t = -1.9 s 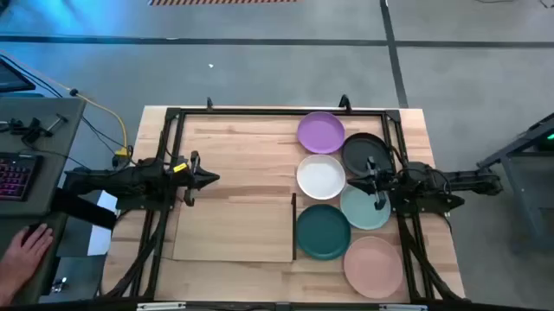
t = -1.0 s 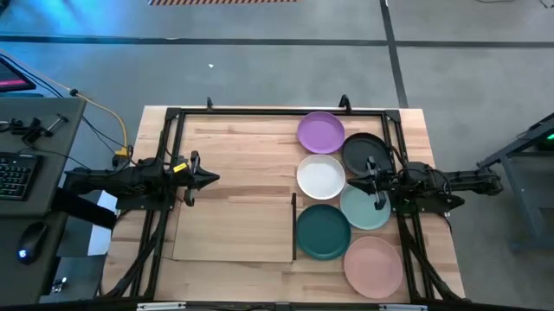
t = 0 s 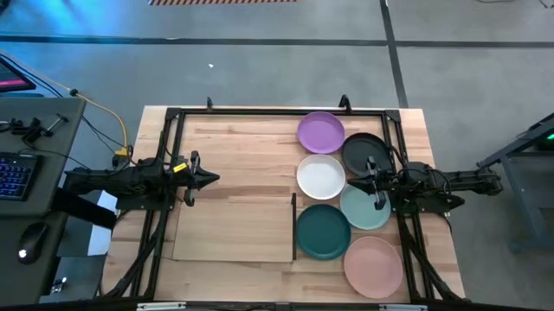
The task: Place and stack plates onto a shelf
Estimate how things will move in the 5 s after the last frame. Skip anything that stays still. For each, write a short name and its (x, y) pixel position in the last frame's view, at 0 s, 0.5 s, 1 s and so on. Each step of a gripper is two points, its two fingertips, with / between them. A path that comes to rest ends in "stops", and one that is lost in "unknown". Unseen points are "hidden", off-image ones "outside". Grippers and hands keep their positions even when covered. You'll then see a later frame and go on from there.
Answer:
robot's right gripper: (347, 182)/(347, 182) (347, 182)/(347, 182) (347, 182)/(347, 182) (347, 182)/(347, 182) (347, 182)/(347, 182) (362, 148)/(362, 148) (361, 125)/(361, 125) (339, 124)/(349, 126) (333, 126)/(344, 127) (336, 133)/(346, 133) (340, 131)/(340, 131)

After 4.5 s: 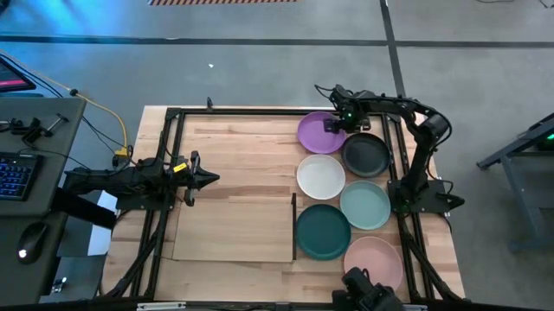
purple plate: (321, 132) (315, 125) (308, 118) (293, 131) (265, 175) (250, 210) (259, 224) (262, 228) stops
robot's right gripper: (336, 133)/(346, 133) (340, 131)/(340, 131) (336, 110)/(336, 110) (309, 123)/(309, 123) (275, 151)/(275, 151) (258, 189)/(258, 189) (265, 199)/(265, 199) (268, 202)/(268, 202) (267, 203)/(269, 195) (284, 181)/(286, 170) (306, 167)/(310, 159)

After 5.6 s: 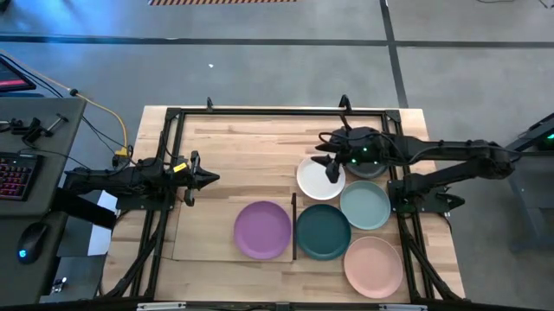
robot's left gripper: (219, 178)/(219, 178) (219, 177)/(219, 177) (218, 174)/(218, 174) (206, 137)/(207, 138) (214, 131)/(215, 137) (213, 132)/(214, 138) (214, 134)/(215, 140) (214, 134)/(215, 140) (213, 133)/(215, 139) (212, 130)/(214, 136) (211, 129)/(212, 135)
robot's right gripper: (311, 158)/(315, 149) (324, 161)/(328, 154) (324, 155)/(326, 149) (327, 142)/(329, 137) (326, 144)/(328, 139) (346, 164)/(355, 162) (341, 176)/(350, 175) (337, 179)/(346, 179) (340, 179)/(342, 179) (340, 177)/(340, 177) (342, 172)/(342, 172)

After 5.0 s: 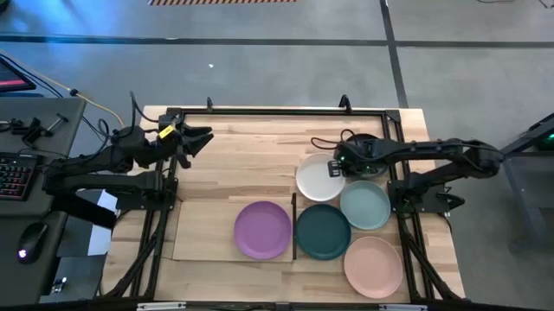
white plate: (320, 177) (312, 149) (284, 136) (238, 164) (222, 188) (214, 208) (205, 226) stops
robot's left gripper: (211, 129)/(212, 135) (202, 122)/(204, 129) (206, 129)/(208, 137) (204, 124)/(206, 132) (204, 124)/(206, 132) (204, 124)/(206, 131) (204, 124)/(206, 131) (204, 124)/(206, 132) (205, 127)/(207, 134) (225, 138)/(227, 146) (227, 136)/(228, 144)
robot's right gripper: (342, 172)/(342, 172) (337, 148)/(337, 148) (308, 122)/(308, 122) (258, 149)/(258, 149) (226, 185)/(226, 185) (226, 202)/(226, 202) (221, 203)/(224, 199) (241, 179)/(244, 172) (284, 161)/(287, 155) (311, 148)/(312, 143) (320, 150)/(325, 147)

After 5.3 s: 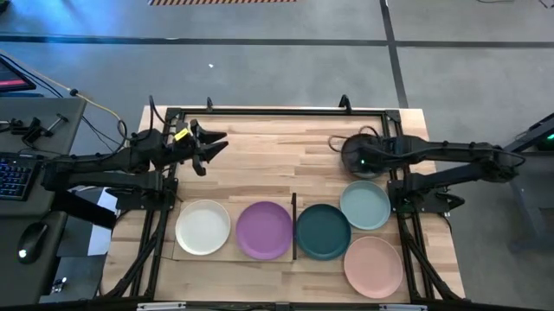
black plate: (365, 155) (365, 155) (365, 155) (364, 155) (355, 152) (348, 149) (344, 148) (344, 148) (344, 148) (341, 142) (317, 148)
robot's left gripper: (226, 135)/(228, 142) (226, 135)/(228, 143) (226, 135)/(228, 143) (226, 136)/(228, 143) (226, 134)/(228, 142) (226, 134)/(228, 141) (226, 133)/(227, 140) (225, 132)/(227, 140) (224, 130)/(227, 137) (223, 128)/(226, 135) (220, 122)/(224, 129)
robot's right gripper: (361, 166)/(369, 166) (365, 170)/(373, 174) (353, 161)/(360, 165) (353, 151)/(360, 154) (346, 146)/(346, 146) (320, 144)/(320, 144) (342, 140)/(342, 140) (363, 140)/(367, 141) (357, 140)/(366, 142) (362, 144)/(364, 144) (357, 133)/(357, 133)

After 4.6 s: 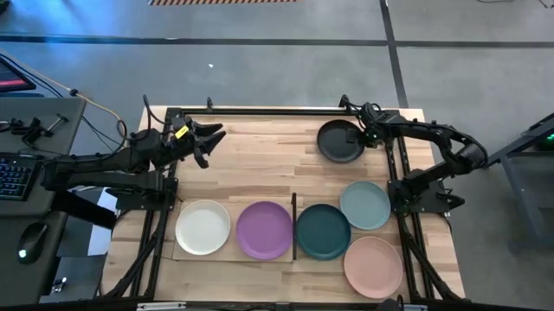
black plate: (340, 141) (311, 150) (281, 159) (261, 178) (256, 214) (259, 225) (263, 229) stops
robot's left gripper: (222, 126)/(225, 132) (220, 122)/(224, 129) (211, 110)/(215, 118) (209, 108)/(213, 116) (209, 108)/(213, 116) (209, 108)/(213, 116) (209, 108)/(214, 116) (211, 110)/(215, 118) (216, 118)/(218, 126) (220, 126)/(222, 133) (220, 125)/(222, 132)
robot's right gripper: (362, 144)/(362, 144) (352, 129)/(352, 129) (318, 121)/(318, 121) (265, 159)/(265, 159) (260, 193)/(260, 193) (262, 200)/(262, 200) (263, 204)/(263, 195) (287, 179)/(287, 170) (312, 156)/(315, 149) (312, 149)/(314, 142) (319, 155)/(321, 149)

